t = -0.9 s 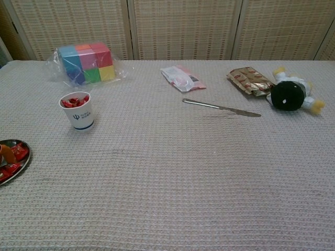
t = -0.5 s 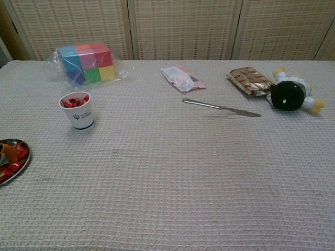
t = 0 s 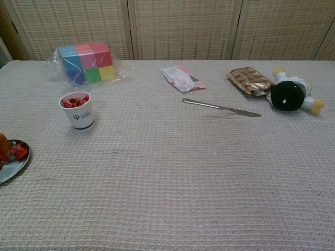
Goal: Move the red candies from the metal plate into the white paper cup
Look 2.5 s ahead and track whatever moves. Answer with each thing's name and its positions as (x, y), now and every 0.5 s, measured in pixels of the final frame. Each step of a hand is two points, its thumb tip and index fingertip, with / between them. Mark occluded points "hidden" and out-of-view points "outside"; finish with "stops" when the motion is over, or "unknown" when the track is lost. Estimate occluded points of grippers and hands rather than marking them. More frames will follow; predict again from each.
red wrapped candy: (3, 156) (7, 122) (59, 90) (72, 96) (74, 100) (73, 100)
robot hand with orange fingertips: (0, 167)/(5, 154) (7, 130)/(14, 118) (61, 98)/(66, 88) (67, 98)/(74, 90) (66, 92)/(76, 80) outside

